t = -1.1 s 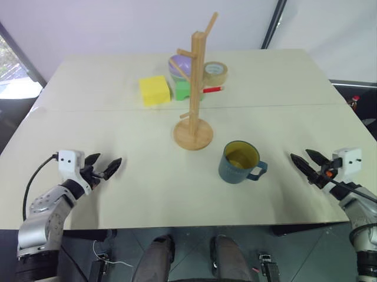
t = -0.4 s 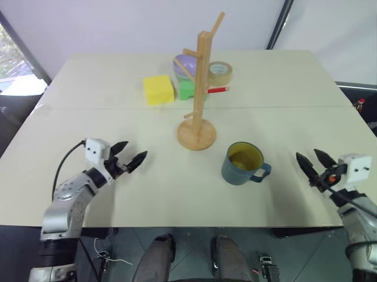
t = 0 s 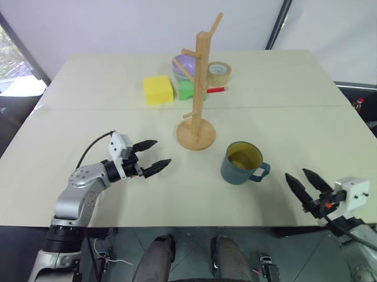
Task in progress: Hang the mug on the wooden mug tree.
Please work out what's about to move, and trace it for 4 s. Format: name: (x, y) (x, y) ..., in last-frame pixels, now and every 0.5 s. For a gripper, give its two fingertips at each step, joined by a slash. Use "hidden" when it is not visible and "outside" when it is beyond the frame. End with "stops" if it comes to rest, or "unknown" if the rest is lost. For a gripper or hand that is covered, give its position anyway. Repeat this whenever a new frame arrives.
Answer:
blue mug with yellow interior: (244, 163) (244, 163) (244, 163) (244, 163) (249, 177) (240, 155) (230, 128) (219, 111) (209, 113)
left gripper: (157, 142)/(171, 159) (176, 147)/(187, 170) (194, 169)/(200, 202) (197, 172)/(201, 204) (198, 170)/(203, 203) (188, 157)/(195, 187) (175, 140)/(186, 167) (168, 128)/(180, 154) (167, 127)/(180, 153)
right gripper: (286, 173)/(303, 169) (256, 181)/(273, 176) (258, 182)/(276, 179) (253, 178)/(271, 175) (260, 175)/(266, 173) (250, 147)/(254, 144) (238, 114)/(240, 110) (225, 93)/(226, 89) (213, 94)/(214, 90)

